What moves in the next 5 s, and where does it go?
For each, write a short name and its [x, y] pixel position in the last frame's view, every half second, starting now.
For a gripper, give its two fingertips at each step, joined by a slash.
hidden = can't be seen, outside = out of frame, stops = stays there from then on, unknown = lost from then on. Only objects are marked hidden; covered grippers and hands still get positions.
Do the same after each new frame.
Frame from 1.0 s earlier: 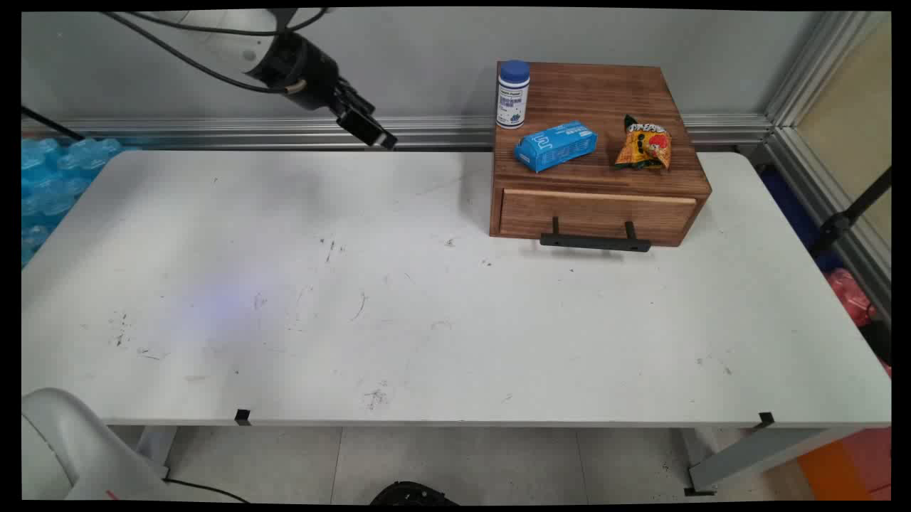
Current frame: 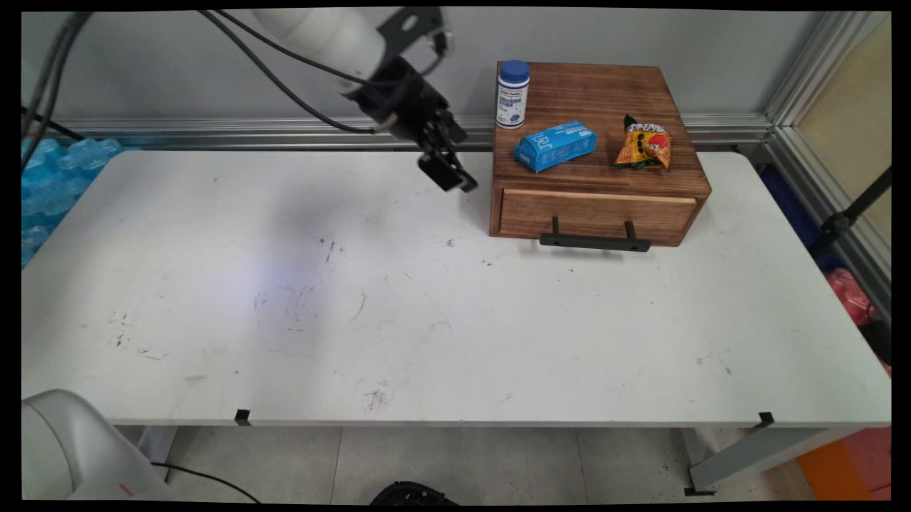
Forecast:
wooden drawer with black handle: [594, 210] [594, 210] [594, 210] [594, 210] [594, 210] [594, 210] [594, 213] [595, 216] [596, 221] [597, 228] [599, 235]
black two-finger gripper: [471, 186]/[461, 139] [523, 222]/[519, 171] [557, 251]/[555, 200] [575, 271]/[573, 220] [581, 281]/[580, 231] [584, 289]/[582, 239] [585, 295]/[584, 245] [585, 302]/[584, 252] [585, 315]/[584, 262] [585, 331]/[584, 276] [585, 348]/[584, 290]

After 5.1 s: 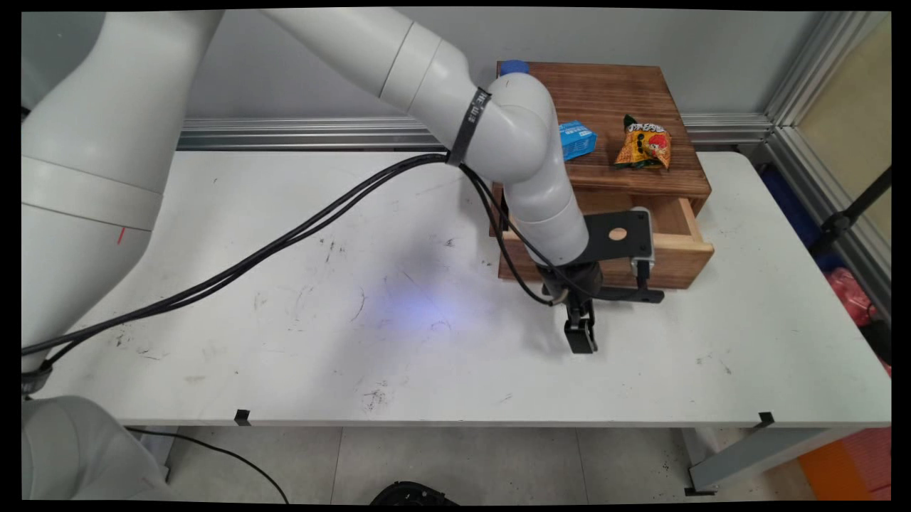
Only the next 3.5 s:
wooden drawer with black handle: [599, 236] [601, 243] [604, 250] [606, 258] [608, 267] [611, 275] [613, 284] [615, 289]
black two-finger gripper: [585, 350]/[584, 292] [591, 367]/[589, 306] [598, 384]/[595, 321] [601, 403]/[598, 338] [604, 424]/[601, 356] [603, 444]/[600, 373] [600, 464]/[598, 391] [598, 475]/[596, 401]

